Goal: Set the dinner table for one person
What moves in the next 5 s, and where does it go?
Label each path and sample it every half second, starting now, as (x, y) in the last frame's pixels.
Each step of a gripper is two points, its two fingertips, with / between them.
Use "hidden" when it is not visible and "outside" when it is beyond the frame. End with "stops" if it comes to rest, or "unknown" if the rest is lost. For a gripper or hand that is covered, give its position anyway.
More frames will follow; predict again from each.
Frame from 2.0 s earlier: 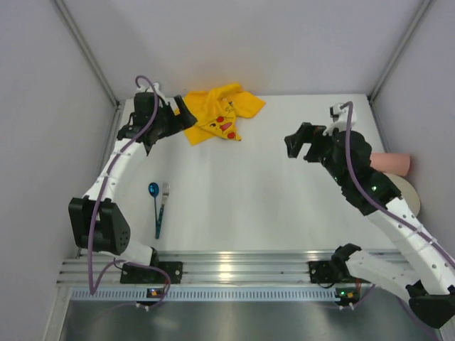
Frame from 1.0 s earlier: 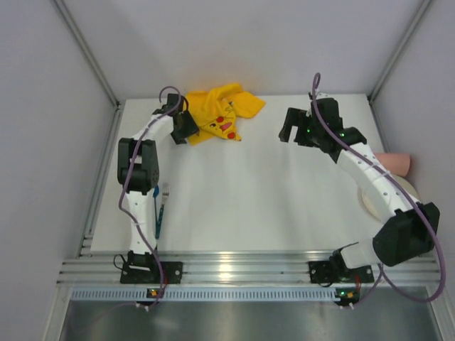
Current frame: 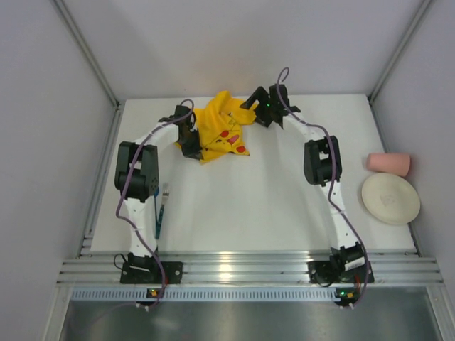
yellow Pikachu placemat: (219, 128) (216, 131) (243, 126) (238, 134) (237, 136) (237, 136) (237, 134) (241, 140) (240, 143) (241, 146) (259, 119)
robot's left gripper: (203, 159)/(203, 159) (203, 164)/(203, 164) (177, 148)/(177, 148) (176, 152)/(194, 141) (189, 118)/(207, 110) (193, 109)/(207, 99) (212, 112)/(216, 108) (215, 124)/(215, 124) (215, 128)/(215, 128) (214, 125)/(214, 125) (209, 99)/(209, 99)
robot's right gripper: (240, 107)/(253, 120) (246, 119)/(246, 119) (313, 107)/(314, 107) (296, 111)/(313, 124) (295, 136)/(314, 148) (297, 128)/(318, 139) (297, 138)/(317, 148) (315, 131)/(333, 144) (300, 122)/(311, 133) (309, 127)/(309, 127) (317, 92)/(317, 92)

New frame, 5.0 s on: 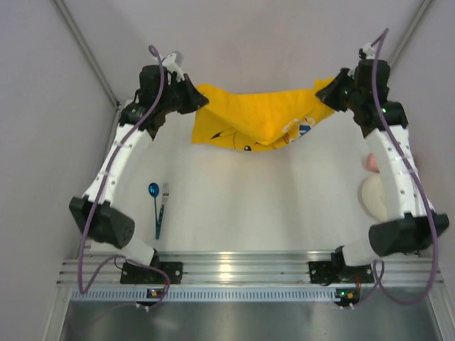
yellow Pikachu placemat: (260, 117) (267, 156) (260, 175) (257, 166) (253, 161) stops
fork with teal handle: (162, 210) (162, 210) (162, 210) (162, 210) (162, 210) (162, 210) (162, 210) (162, 210) (163, 209) (171, 201) (175, 164)
robot's left gripper: (206, 100)/(206, 100) (177, 121)/(177, 121) (196, 144)/(196, 144) (199, 124)/(199, 124) (184, 134)/(198, 127) (161, 148)/(183, 139) (158, 171)/(180, 163) (158, 202)/(179, 193) (159, 207)/(174, 200) (167, 199)/(169, 198) (164, 159)/(166, 158)
robot's right gripper: (319, 93)/(319, 94) (357, 114)/(357, 114) (315, 127)/(316, 127) (296, 101)/(318, 108) (290, 128)/(312, 135) (277, 153)/(298, 160) (280, 141)/(299, 149) (287, 110)/(308, 120) (287, 130)/(309, 138) (288, 135)/(310, 143) (289, 135)/(311, 142)

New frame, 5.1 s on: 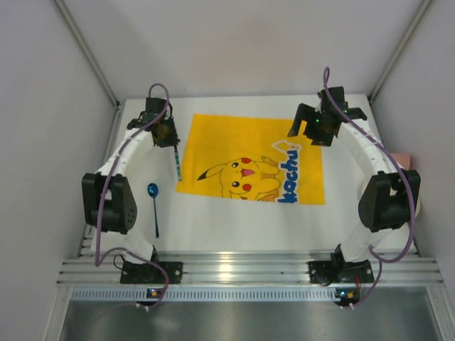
fork with teal handle: (176, 154) (205, 145) (205, 152) (200, 160) stops
shiny blue spoon: (155, 208) (155, 208) (155, 208) (155, 208) (155, 208) (156, 207) (158, 199) (168, 157) (226, 142) (237, 139) (282, 143)
robot's left gripper: (175, 144)/(177, 144) (212, 133)/(214, 134) (205, 148)/(207, 148) (186, 148)/(207, 146) (137, 195)/(159, 185) (151, 202)/(157, 199) (156, 198)/(156, 198) (162, 139)/(162, 139) (227, 131)/(227, 131) (225, 131)/(230, 129) (203, 144)/(226, 138)
robot's right gripper: (289, 135)/(312, 143) (293, 143)/(316, 150) (295, 144)/(318, 151) (295, 150)/(318, 157) (293, 159)/(316, 165) (287, 161)/(310, 166) (288, 160)/(312, 166) (237, 153)/(256, 152) (212, 158)/(229, 156) (227, 162)/(227, 162) (276, 165)/(276, 165)

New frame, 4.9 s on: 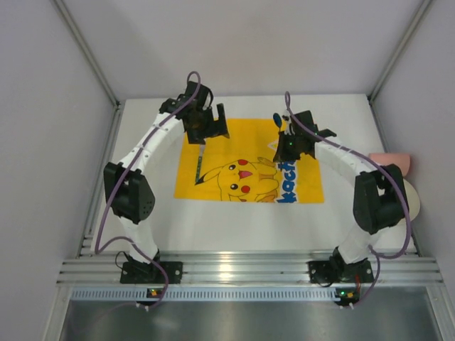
shiny blue spoon: (281, 140) (288, 159) (294, 163) stops
pink cup: (389, 163) (389, 163) (389, 163) (389, 163) (389, 163) (389, 162) (387, 154) (387, 144) (389, 139) (390, 138) (389, 134)
robot's left gripper: (205, 142)/(228, 136) (201, 145)/(224, 140) (202, 146)/(225, 140) (176, 180)/(196, 171) (179, 181)/(198, 173) (178, 174)/(196, 167) (178, 182)/(195, 175) (180, 186)/(197, 181) (179, 193)/(196, 188) stops
robot's right gripper: (273, 161)/(274, 161) (286, 176)/(287, 176) (288, 168)/(308, 171) (346, 143)/(370, 154) (391, 154)/(413, 170) (390, 160)/(414, 172) (383, 158)/(406, 169) (376, 154)/(385, 159) (382, 143)/(396, 155) (386, 131)/(398, 143) (386, 133)/(387, 133)

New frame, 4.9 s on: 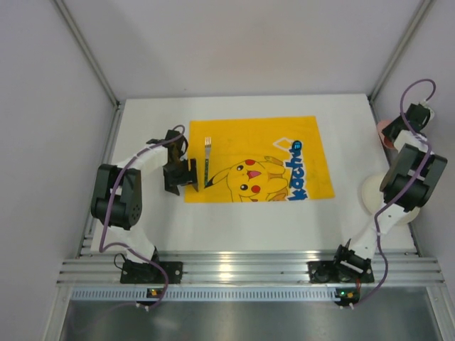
pink cup: (389, 134) (370, 116) (334, 105) (320, 128) (313, 125) (310, 128) (312, 131) (311, 129) (309, 127) (305, 125) (304, 124)
robot's left gripper: (180, 194)/(197, 190) (182, 192)/(200, 188) (191, 187)/(206, 182) (192, 185)/(207, 180) (190, 182)/(206, 176) (186, 181)/(200, 175) (183, 181)/(197, 175) (186, 180)/(199, 174) (186, 179)/(199, 173) (186, 180)/(199, 174) (186, 175)/(199, 169)
robot's right gripper: (387, 133)/(388, 134) (378, 126)/(379, 126) (322, 112)/(322, 113) (309, 126)/(309, 127) (308, 121)/(308, 121) (302, 128)/(302, 128) (293, 129)/(311, 134) (287, 111)/(309, 120) (282, 107)/(303, 116) (280, 107)/(301, 116) (304, 98)/(329, 105)

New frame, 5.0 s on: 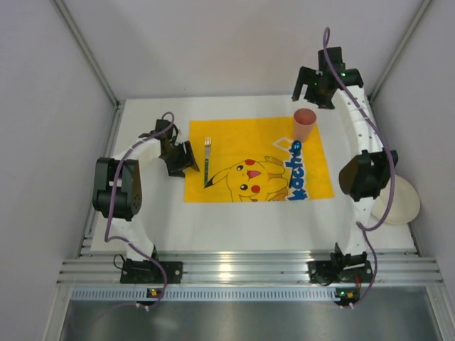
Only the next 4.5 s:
cream round plate: (390, 198) (390, 198) (390, 198) (387, 200) (377, 180) (338, 96) (261, 140) (256, 156) (253, 158) (252, 159)
robot's left gripper: (186, 176)/(199, 170) (191, 169)/(210, 163) (184, 170)/(205, 165) (184, 176)/(206, 170) (187, 180)/(208, 174) (184, 181)/(205, 174) (154, 182)/(177, 172) (151, 185)/(175, 176) (153, 182)/(177, 173) (163, 171)/(186, 163)
robot's right gripper: (295, 100)/(319, 106) (345, 164)/(370, 174) (348, 177)/(372, 188) (360, 189)/(361, 189) (361, 175)/(361, 175) (309, 94)/(310, 94) (238, 142)/(238, 142) (233, 162)/(234, 162) (219, 163)/(237, 156) (266, 183)/(289, 174)

